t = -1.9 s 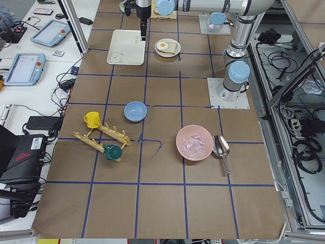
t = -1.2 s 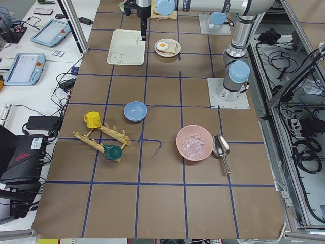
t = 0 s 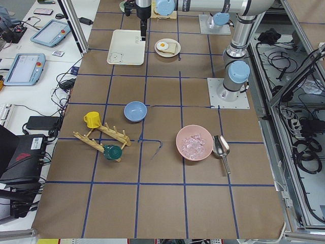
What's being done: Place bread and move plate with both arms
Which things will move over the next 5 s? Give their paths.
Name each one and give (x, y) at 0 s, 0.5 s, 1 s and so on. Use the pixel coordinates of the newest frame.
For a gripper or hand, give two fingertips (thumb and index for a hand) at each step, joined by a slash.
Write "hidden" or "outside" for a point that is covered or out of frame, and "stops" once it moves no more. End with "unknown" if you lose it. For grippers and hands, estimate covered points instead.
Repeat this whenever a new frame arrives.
robot's right gripper: outside outside outside outside outside (162, 7)/(162, 1) (163, 10)/(163, 4) (162, 12)/(162, 5) (162, 12)/(162, 9) (161, 10)/(161, 10) (160, 8)/(160, 8)

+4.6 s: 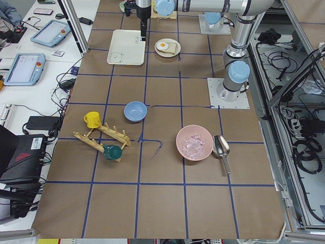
robot's right gripper: (161, 10)/(161, 10) (159, 7)/(159, 7) outside (152, 2)/(152, 1) (153, 19)/(153, 18) (160, 33)/(160, 33) (164, 40)/(164, 39) (169, 41)/(169, 40) (168, 43)/(168, 43) (165, 45)/(167, 40) (153, 24)/(157, 16)

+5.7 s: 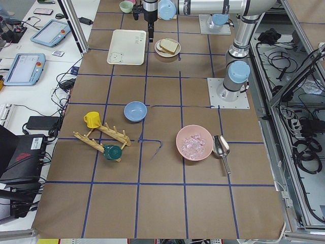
brown-crusted bread slice: (169, 46) (169, 46) (169, 46) (169, 46) (169, 46) (169, 46) (168, 45) (167, 44) (166, 43) (164, 42) (162, 40)
cream plate with bread and fried egg: (168, 48) (168, 48) (168, 48) (168, 48) (168, 48) (168, 48) (167, 47) (166, 46) (165, 45) (163, 44) (161, 41)
human hand: outside outside outside outside outside outside (15, 24)/(17, 26) (24, 17)/(27, 19) (33, 10)/(37, 12) (39, 7)/(44, 8) (40, 7)/(45, 7)
robot's left gripper: (151, 43)/(151, 33) (158, 48)/(157, 39) (166, 54)/(165, 45) (166, 55)/(166, 47) (165, 58)/(165, 50) (166, 59)/(166, 52) (169, 60)/(168, 55) (168, 56)/(168, 56) (167, 54)/(167, 54) (165, 52)/(165, 52) (164, 51)/(164, 51)

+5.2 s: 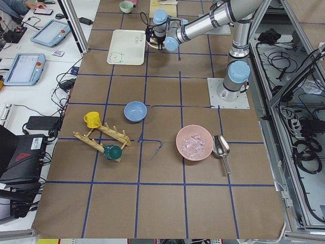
brown-crusted bread slice: (160, 39) (148, 35) (136, 32) (132, 37) (127, 41) (125, 43) stops
cream plate with bread and fried egg: (159, 40) (147, 36) (136, 33) (131, 38) (126, 44) (124, 46) stops
robot's left gripper: (161, 49)/(161, 48) (150, 42)/(150, 42) (137, 42)/(137, 41) (129, 50)/(128, 49) (127, 57)/(127, 56) (129, 54)/(129, 53) (127, 53)/(126, 52) (126, 53)/(126, 53) (127, 55)/(126, 52) (126, 52)/(124, 40) (131, 46)/(132, 35)

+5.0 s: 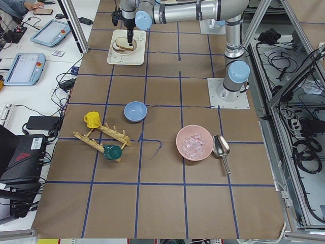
robot's left gripper: (131, 46)/(131, 36) (146, 39)/(147, 29) (150, 40)/(151, 29) stops

